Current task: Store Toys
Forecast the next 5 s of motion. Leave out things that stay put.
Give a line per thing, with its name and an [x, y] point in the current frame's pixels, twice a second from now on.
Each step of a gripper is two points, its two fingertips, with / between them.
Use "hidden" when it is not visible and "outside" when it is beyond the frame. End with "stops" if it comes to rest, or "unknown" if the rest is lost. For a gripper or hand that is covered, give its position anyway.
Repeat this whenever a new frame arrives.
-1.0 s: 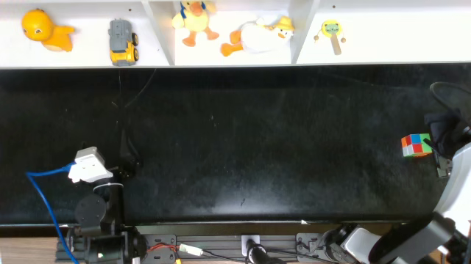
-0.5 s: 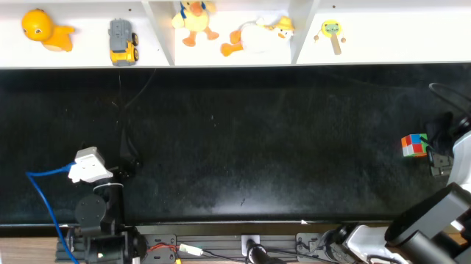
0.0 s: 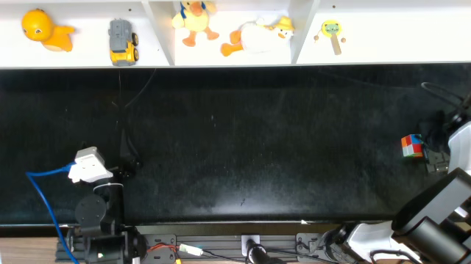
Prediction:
multicolored puzzle cube: [417, 145] [417, 145] [416, 147] [417, 150] hidden hidden hidden [415, 43] [401, 28] [397, 29] [396, 33]
robot's right gripper: [420, 130]/[433, 164] [414, 133]/[427, 163] [411, 139]/[423, 162] [413, 143]/[421, 159] [433, 116]/[444, 132] [444, 68]/[466, 78] [408, 56]/[428, 57] [406, 37]/[427, 36] [391, 19]/[410, 17] [388, 24]/[407, 24] [378, 40]/[414, 42]

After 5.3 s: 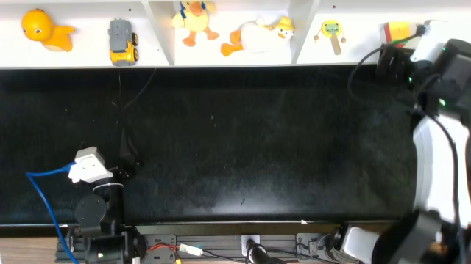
robot's right gripper: [383, 50]/[424, 51] [361, 87]/[407, 76] [330, 138]/[375, 116] [329, 138]/[374, 115] [309, 144]/[352, 115] [308, 139]/[349, 128] [304, 138]/[341, 130] stops

